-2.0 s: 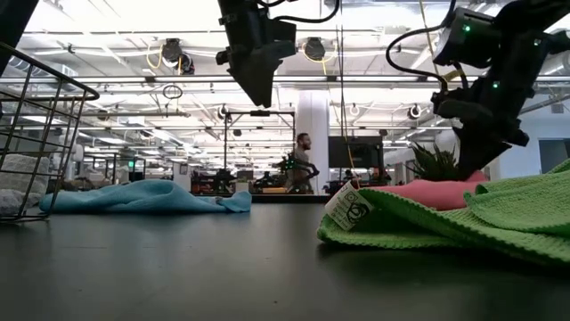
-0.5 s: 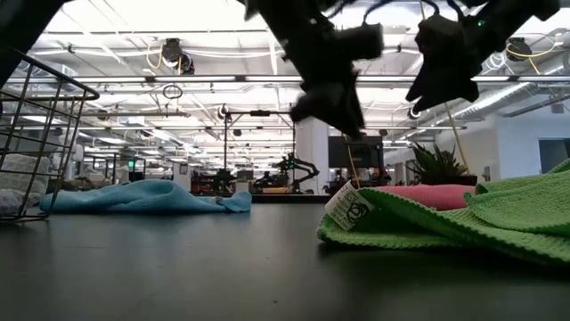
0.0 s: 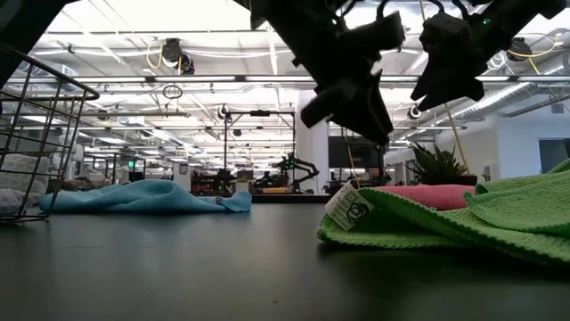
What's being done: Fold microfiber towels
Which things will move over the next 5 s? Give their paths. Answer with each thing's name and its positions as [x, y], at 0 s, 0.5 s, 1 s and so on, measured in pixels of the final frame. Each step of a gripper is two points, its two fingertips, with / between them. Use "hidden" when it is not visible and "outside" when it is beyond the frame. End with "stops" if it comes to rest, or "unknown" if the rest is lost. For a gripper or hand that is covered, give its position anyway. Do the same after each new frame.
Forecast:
pink microfiber towel: [421, 196] [421, 196] [421, 196] [421, 196] [416, 186] [402, 162] [310, 62] [187, 11] [150, 18] [133, 10] [175, 22]
robot's left gripper: [389, 131]/[384, 142] [387, 167]/[385, 180] [392, 176]/[390, 188] [389, 196]/[387, 208] [384, 184]/[384, 185] [374, 114]/[374, 114] [288, 17]/[288, 17] outside outside outside outside
robot's right gripper: [411, 98]/[418, 108] [411, 98]/[418, 109] [411, 98]/[418, 108] [410, 95]/[418, 106] [410, 86]/[417, 98] [409, 82]/[416, 95] [404, 72]/[410, 85] [393, 56]/[398, 69] [391, 56]/[397, 70] [321, 16]/[320, 21] [196, 9]/[196, 9]

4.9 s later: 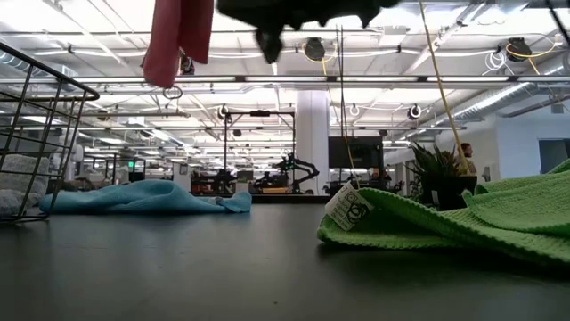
pink microfiber towel: [178, 20] [160, 34] hidden hidden hidden hidden hidden hidden hidden [7, 161] [7, 161]
robot's right gripper: [217, 8]/[217, 8] [227, 51]/[227, 51] [268, 23]/[268, 23] [282, 42]/[282, 42] [291, 67]/[291, 67] [288, 66]/[288, 66] [289, 67]/[289, 67] stops

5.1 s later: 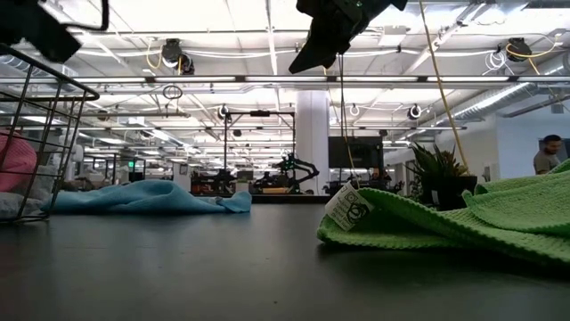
green microfiber towel: [476, 218] [476, 218] [476, 218] [476, 218] [476, 218] [476, 218] [476, 218] [455, 206] [419, 184] [383, 163] [364, 156]
robot's left gripper: outside [99, 63]/[120, 59] [142, 53]/[162, 50] [170, 57]/[187, 56] [212, 64]/[227, 58] [279, 90]/[293, 82] [276, 92]/[289, 85] [276, 93]/[289, 85] [274, 94]/[288, 86] [274, 94]/[288, 86] [306, 65]/[318, 48]
robot's right gripper: [290, 71]/[290, 71] [289, 69]/[289, 69] [323, 112]/[323, 112] [414, 138]/[414, 138] [500, 136]/[498, 137] [538, 120]/[533, 125] outside/[551, 128] outside [550, 195]/[547, 196] [388, 105]/[388, 105] [362, 58]/[362, 58]

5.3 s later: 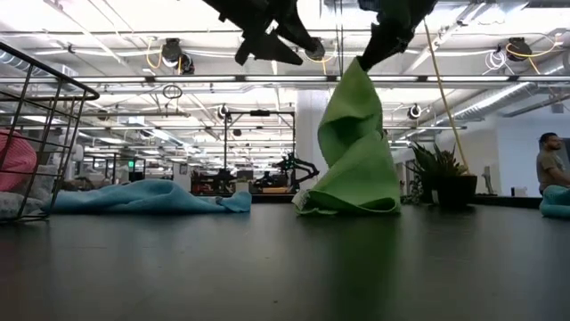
green microfiber towel: [354, 153] [338, 156] [334, 145] [331, 134] [323, 111] [332, 86] [319, 109] [288, 131] [278, 132] [274, 128] [259, 118]
robot's left gripper: [303, 61]/[316, 48] [307, 63]/[320, 52] [315, 80]/[329, 71] [319, 98]/[335, 91] [298, 28]/[311, 16] [288, 24]/[300, 16] [300, 17]/[311, 14] [279, 31]/[294, 27] [275, 47]/[291, 46] [273, 45]/[278, 46] [257, 17]/[257, 17]
robot's right gripper: [358, 70]/[358, 70] [341, 87]/[341, 87] [351, 100]/[351, 100] [337, 82]/[337, 82] outside outside [317, 15]/[317, 15] [293, 21]/[293, 21] [287, 22]/[287, 22] [291, 30]/[291, 30] [297, 42]/[297, 42]

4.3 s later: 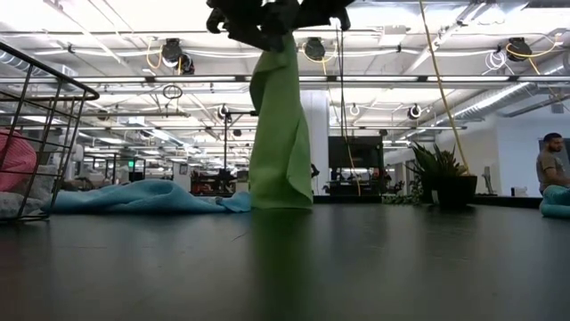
green microfiber towel: [280, 132] [265, 122] [250, 112] [248, 116] [246, 119] [245, 123] [249, 128] [265, 128] stops
robot's left gripper: [271, 47]/[284, 47] [265, 30]/[265, 30] [244, 3]/[244, 3] [238, 1]/[238, 1] outside outside [258, 21]/[258, 21] [273, 14]/[273, 14] [272, 17]/[272, 17] [274, 15]/[275, 15] [276, 11]/[276, 11]
robot's right gripper: [289, 25]/[289, 25] [298, 45]/[298, 45] [306, 55]/[307, 55] [299, 69]/[303, 71] [292, 92]/[297, 96] [288, 78]/[290, 86] [288, 66]/[292, 71] [283, 99]/[289, 102] [296, 83]/[302, 85] [295, 103]/[302, 103] [301, 109]/[308, 105]

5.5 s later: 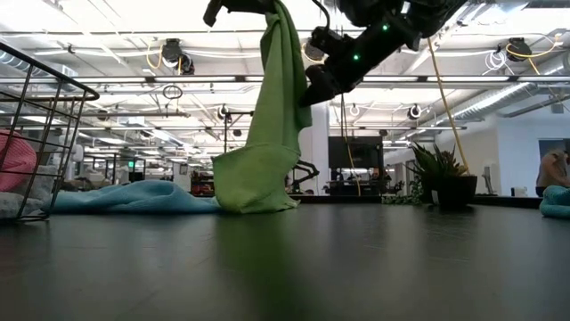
green microfiber towel: [266, 128] [275, 124] [323, 84] [318, 104] [315, 118] [318, 133] [340, 126] [321, 116] [321, 118] [340, 137] [351, 141]
robot's left gripper: [276, 11]/[277, 10] [271, 17]/[271, 17] outside [276, 7]/[276, 7] [269, 30]/[269, 30] [267, 65]/[267, 65] [271, 59]/[271, 59] [271, 17]/[271, 16] [267, 42]/[267, 42] [264, 79]/[264, 79] [265, 107]/[265, 107]
robot's right gripper: [302, 105]/[310, 101] [328, 100]/[328, 100] [369, 1]/[369, 1] [363, 13]/[363, 13] [368, 54]/[368, 54] [373, 80]/[373, 80] [397, 58]/[397, 58] [373, 54]/[373, 54] [379, 56]/[379, 56] [407, 68]/[407, 68] [448, 100]/[448, 100]

